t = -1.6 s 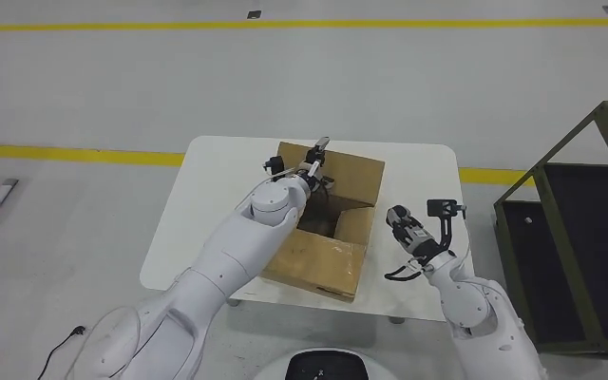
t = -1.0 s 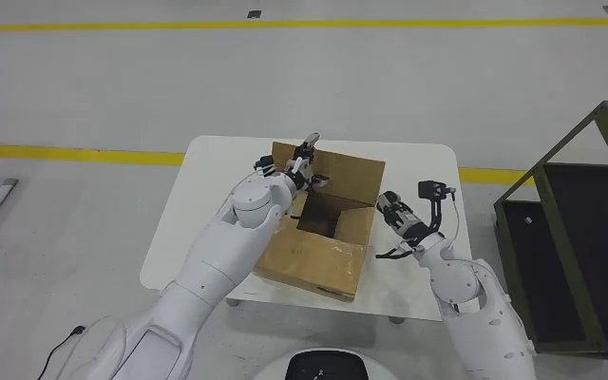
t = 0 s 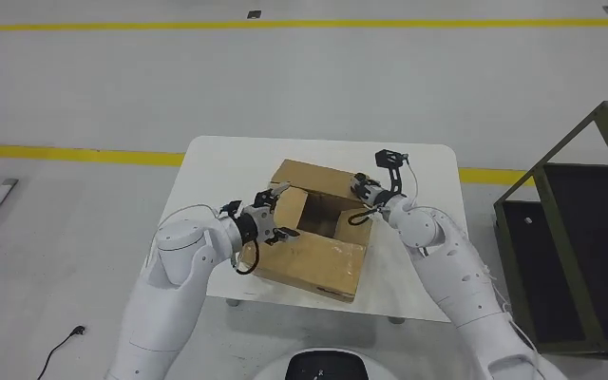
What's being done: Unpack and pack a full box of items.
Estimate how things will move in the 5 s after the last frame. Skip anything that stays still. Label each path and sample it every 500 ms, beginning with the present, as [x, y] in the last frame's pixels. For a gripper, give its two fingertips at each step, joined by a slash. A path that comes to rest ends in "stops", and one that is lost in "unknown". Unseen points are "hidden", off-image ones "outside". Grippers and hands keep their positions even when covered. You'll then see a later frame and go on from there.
robot's left gripper: [295, 236]/[288, 180] [305, 248]/[296, 189] [313, 248]/[302, 193] [313, 248]/[302, 193] [309, 227]/[294, 170] [298, 211]/[284, 160] [306, 220]/[344, 207] [305, 221]/[348, 218] [326, 211]/[353, 261] [327, 212]/[352, 263] [289, 178]/[325, 215]
robot's right gripper: [350, 181]/[350, 181] [367, 178]/[367, 178] [390, 210]/[391, 210] [378, 207]/[378, 207] [375, 205]/[375, 205] [371, 203]/[371, 203] [369, 204]/[370, 204] [387, 211]/[387, 211] [397, 217]/[398, 217] [384, 219]/[385, 219] [359, 228]/[367, 226]

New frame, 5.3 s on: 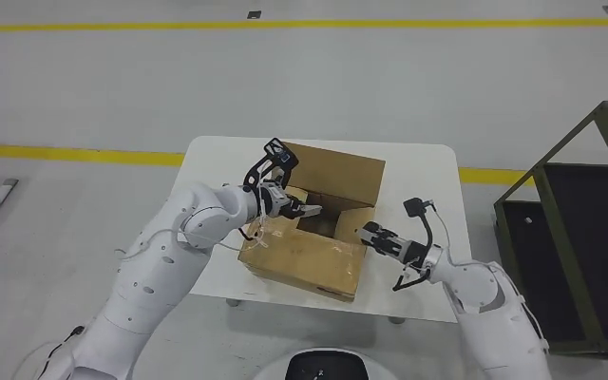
cardboard box: [313, 226] [313, 226] [313, 224] [313, 222] [313, 220] [315, 216] [317, 212] [317, 211] [318, 211] [318, 214] [318, 224]
robot's left gripper: [286, 176]/[322, 212] [286, 176]/[322, 212] [286, 176]/[322, 212] [286, 176]/[322, 212] [286, 176]/[322, 212] [276, 179]/[313, 212] [277, 192]/[306, 215] [301, 222]/[301, 223] [303, 239]/[313, 262] [284, 213]/[315, 258] [276, 199]/[311, 239]
robot's right gripper: [354, 232]/[362, 231] [352, 239]/[361, 239] [354, 242]/[365, 242] [342, 248]/[351, 246] [339, 246]/[339, 245] [352, 233]/[352, 233] [353, 237]/[353, 236] [352, 241]/[366, 220] [378, 210]/[382, 207] [332, 254]/[333, 254] [328, 285]/[328, 284]

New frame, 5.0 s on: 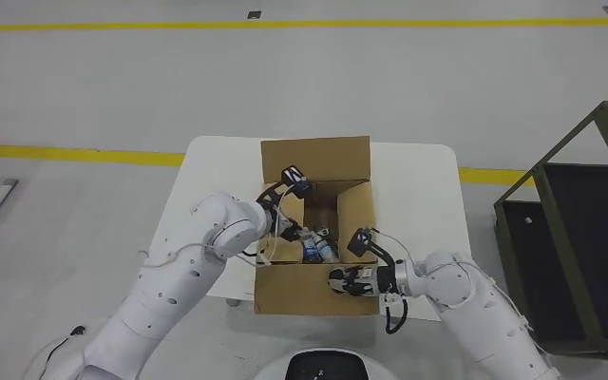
cardboard box: [318, 224] [318, 224] [318, 224] [315, 225] [307, 226] [303, 224] [300, 219] [303, 219] [313, 224] [322, 229] [324, 230]
clear bottle with blue label: [310, 248] [310, 248] [310, 248] [307, 248] [299, 247] [293, 245] [287, 240] [288, 238] [298, 241] [309, 243] [310, 243]
small white bottle: [324, 249] [324, 249] [324, 249] [322, 249] [315, 249] [307, 247] [300, 241] [301, 242] [315, 247] [330, 253] [333, 254]
green-handled wrench: [333, 245] [333, 245] [333, 245] [331, 245] [325, 245] [319, 245] [314, 241] [317, 240] [329, 245] [341, 250] [344, 251]
robot's left gripper: [276, 199]/[311, 239] [274, 192]/[313, 228] [274, 192]/[313, 228] [270, 198]/[309, 233] [267, 199]/[306, 233] [261, 195]/[296, 231] [270, 203]/[275, 208] [275, 199]/[276, 200] [279, 201]/[280, 202] [254, 202]/[273, 206] [206, 192]/[257, 209]
robot's right gripper: [328, 285]/[328, 284] [365, 217]/[366, 217] [396, 226]/[396, 226] [378, 228]/[378, 228] [362, 233]/[362, 233] [363, 230]/[364, 230] [364, 225]/[365, 225] [370, 218]/[370, 218] [389, 199]/[390, 199] [363, 215]/[363, 215] [364, 212]/[364, 212]

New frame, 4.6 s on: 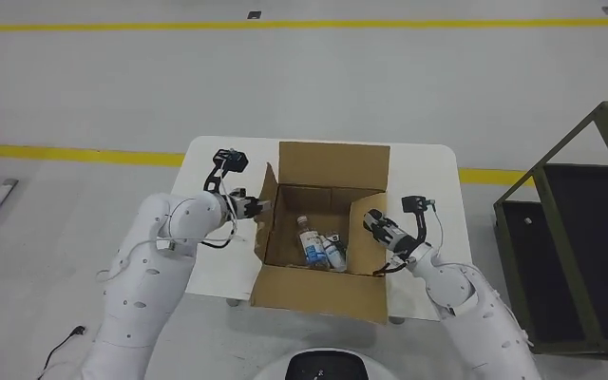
cardboard box: [324, 230] [324, 230] [324, 230] [324, 230] [324, 230] [321, 230] [309, 230] [298, 230] [287, 230] stops
clear bottle with blue label: [311, 243] [310, 244] [309, 244] [308, 244] [308, 244] [306, 245] [295, 246] [285, 247] [275, 248] stops
small white bottle: [333, 254] [332, 254] [331, 254] [331, 255] [330, 256] [328, 256] [317, 256] [307, 256] [296, 257] stops
green-handled wrench: [344, 251] [344, 251] [344, 251] [344, 251] [344, 251] [341, 251] [329, 251] hidden hidden hidden [308, 252]
robot's left gripper: [242, 199]/[273, 206] [202, 192]/[252, 211] [198, 193]/[246, 215] [202, 197]/[249, 219] [208, 173]/[259, 197] [268, 180]/[315, 211] [304, 202]/[345, 237] [304, 202]/[345, 237] [315, 234]/[352, 250] [313, 238]/[350, 250] [303, 234]/[338, 230]
robot's right gripper: [363, 217]/[363, 217] [364, 210]/[364, 210] [369, 202]/[369, 202] [397, 193]/[397, 193] [408, 213]/[408, 214] [378, 227]/[379, 227] [374, 223]/[374, 223] [350, 234]/[350, 234] [373, 225]/[373, 225] [377, 225]/[377, 225] [357, 231]/[357, 231]

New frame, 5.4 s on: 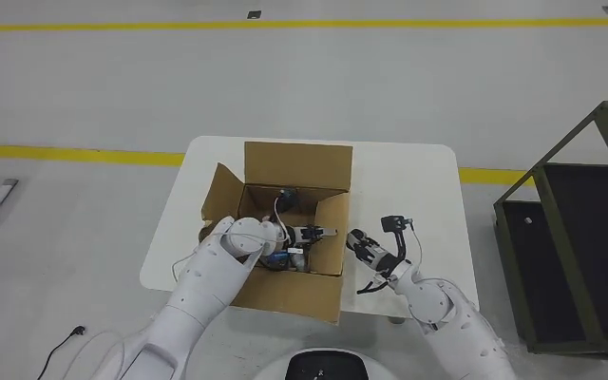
cardboard box: [287, 230] [282, 230] [280, 229] [285, 234] [290, 236] [293, 236] [293, 236] [299, 234] [310, 232] [319, 230] [316, 230]
clear bottle with blue label: [275, 250] [271, 250] [270, 251] [274, 257] [281, 258] [281, 258] [281, 258] [288, 256] [299, 251] [307, 248] [302, 250]
small white bottle: [296, 257] [294, 257] [293, 259] [297, 263] [304, 263] [303, 264] [303, 264] [309, 261] [320, 257] [328, 254] [323, 257]
green-handled wrench: [308, 252] [304, 252] [305, 251] [310, 254] [317, 256] [317, 256] [317, 256] [323, 254] [331, 252] stops
round metal fitting: hidden hidden hidden hidden [333, 253] [333, 253] [333, 253] [339, 253] [349, 253] [357, 253] [354, 253]
robot's left gripper: [304, 242]/[337, 231] [312, 245]/[339, 228] [316, 242]/[342, 226] [330, 234]/[355, 222] [372, 235]/[401, 232] [369, 243]/[402, 241] [368, 238]/[401, 236] [366, 237]/[398, 234] [354, 218]/[384, 215] [341, 211]/[372, 210] [340, 214]/[372, 214]
robot's right gripper: [345, 236]/[345, 236] [342, 235]/[342, 235] [340, 235]/[341, 235] [354, 231]/[355, 231] [413, 212]/[413, 213] [428, 214]/[430, 217] [397, 217]/[399, 224] [382, 225]/[382, 225] [396, 226]/[396, 226] [418, 230]/[418, 231] [419, 222]/[421, 229]

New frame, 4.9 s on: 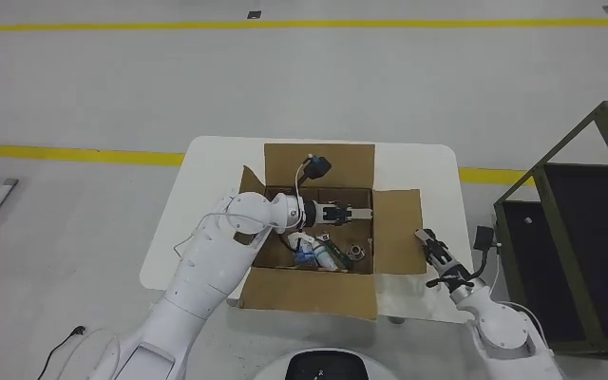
robot's left gripper: [340, 214]/[372, 214] [340, 214]/[372, 214] [336, 217]/[370, 218] [302, 232]/[348, 233] [301, 231]/[347, 233] [276, 238]/[326, 240] stops
robot's right gripper: [414, 229]/[415, 231] [434, 201]/[463, 205] [428, 199]/[428, 199] stops

